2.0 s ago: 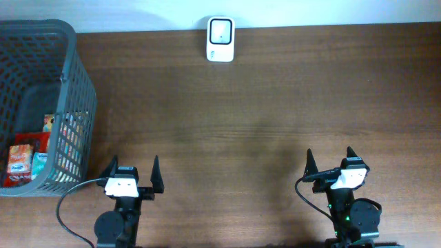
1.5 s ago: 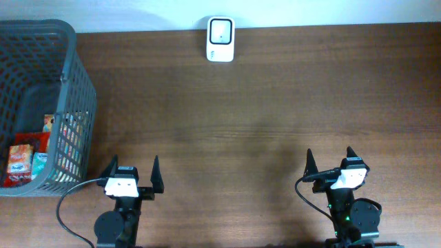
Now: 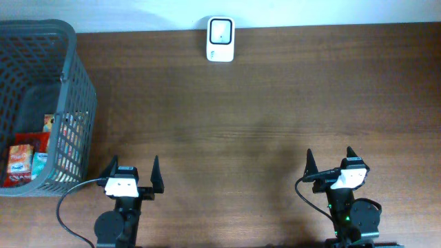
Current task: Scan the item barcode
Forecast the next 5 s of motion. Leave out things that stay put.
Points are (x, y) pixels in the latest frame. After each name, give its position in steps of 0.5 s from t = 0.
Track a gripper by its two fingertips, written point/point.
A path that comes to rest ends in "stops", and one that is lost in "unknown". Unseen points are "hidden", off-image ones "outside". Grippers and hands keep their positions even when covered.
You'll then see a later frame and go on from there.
yellow snack bag: (62, 138) (62, 138) (62, 138) (62, 138) (62, 138) (62, 138) (62, 138) (62, 138) (63, 136) (38, 93) (86, 65)
teal tissue pack: (41, 165) (41, 165) (41, 165) (41, 165) (41, 165) (41, 165) (41, 165) (41, 165) (41, 165) (55, 160) (65, 157)
left gripper: (116, 155)/(157, 155) (116, 155)/(157, 155) (115, 152)/(157, 154) (117, 141)/(166, 155) (90, 127)/(150, 138) outside outside (46, 102)/(49, 115) (54, 114)/(52, 127) (28, 72)/(30, 82) (78, 41)/(81, 51)

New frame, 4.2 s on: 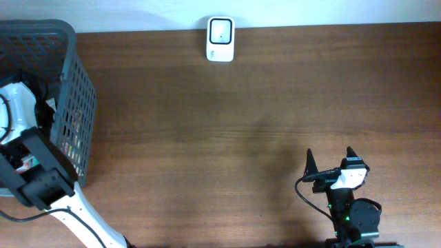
yellow snack bag: (63, 135) (21, 65) (129, 64) (220, 87) (236, 108) (235, 112) stops
orange tissue pack: (20, 158) hidden hidden (25, 157) (25, 157) (25, 157) (25, 157) hidden (17, 38) hidden hidden
teal tissue pack: (41, 165) (65, 157) (65, 157) (65, 157) hidden (65, 157) stops
left gripper: (55, 117)/(54, 127) (10, 43)/(14, 52) (124, 40)/(127, 50) (226, 67)/(227, 76) (163, 44)/(168, 60) (36, 20)/(49, 44) (33, 110)/(28, 127) (38, 143)/(25, 154) (21, 68)/(21, 83) (105, 37)/(110, 56) (193, 74)/(191, 92)

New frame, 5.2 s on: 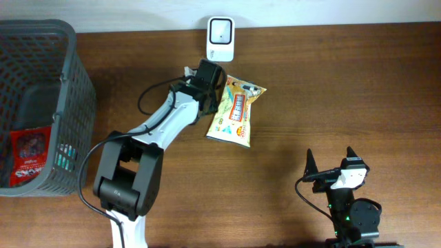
yellow snack bag: (235, 112) (235, 112) (235, 112) (235, 112) (245, 112) (266, 112) (266, 112) (267, 112) (274, 112) stops
orange tissue pack: hidden hidden hidden (209, 104) (209, 104) hidden (210, 105) (222, 114) (244, 127) stops
left gripper: (210, 95)/(205, 112) (240, 104)/(238, 122) (259, 110)/(256, 128) (267, 110)/(262, 128) (263, 97)/(260, 115) (274, 87)/(273, 103) (204, 70)/(202, 89) (218, 91)/(216, 110) (227, 86)/(227, 107) (168, 35)/(173, 59) (65, 28)/(76, 54)

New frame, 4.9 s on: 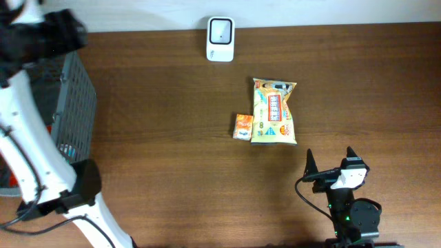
teal tissue pack: (65, 157) (65, 157) (65, 157) (65, 157) (49, 120) (36, 66) (162, 58) (240, 96) (246, 103) stops
left gripper: (72, 15)/(83, 43) (38, 81)/(47, 101) (46, 109)/(48, 128) (55, 136)/(49, 156) (45, 108)/(45, 128) (30, 57)/(36, 76) (153, 44)/(158, 68) (244, 85)/(238, 102) (252, 91)/(247, 107) (184, 34)/(189, 56) (29, 28)/(48, 51)

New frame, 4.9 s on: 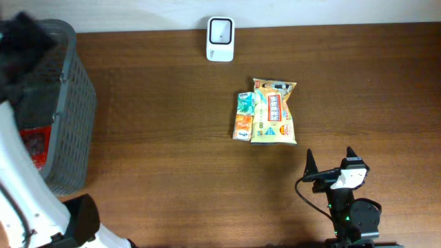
red candy bag: (30, 156) (30, 156) (31, 154) (31, 152) (31, 149) (22, 98) (70, 53) (161, 58) (208, 91) (220, 102) (220, 101)
left gripper: (31, 18)/(51, 43) (22, 67)/(36, 84) (31, 95)/(37, 109) (43, 118)/(42, 130) (47, 128)/(44, 135) (19, 80)/(21, 89) (62, 40)/(65, 50) (165, 41)/(165, 51) (218, 72)/(218, 81) (227, 68)/(225, 83) (208, 45)/(207, 68)

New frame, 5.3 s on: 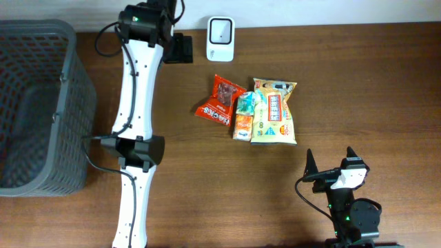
yellow snack bag: (274, 112) (274, 112) (274, 112) (274, 112) (274, 112) (274, 112) (274, 112) (284, 117) (295, 121) (302, 124) (302, 124)
right gripper: (309, 148)/(349, 146) (309, 148)/(349, 146) (309, 148)/(349, 146) (290, 168)/(324, 144) (303, 153)/(343, 125) (274, 109)/(285, 96) (275, 101)/(274, 88) (287, 104)/(291, 97) (300, 108)/(308, 106) (306, 111)/(317, 112) (303, 112)/(314, 113)

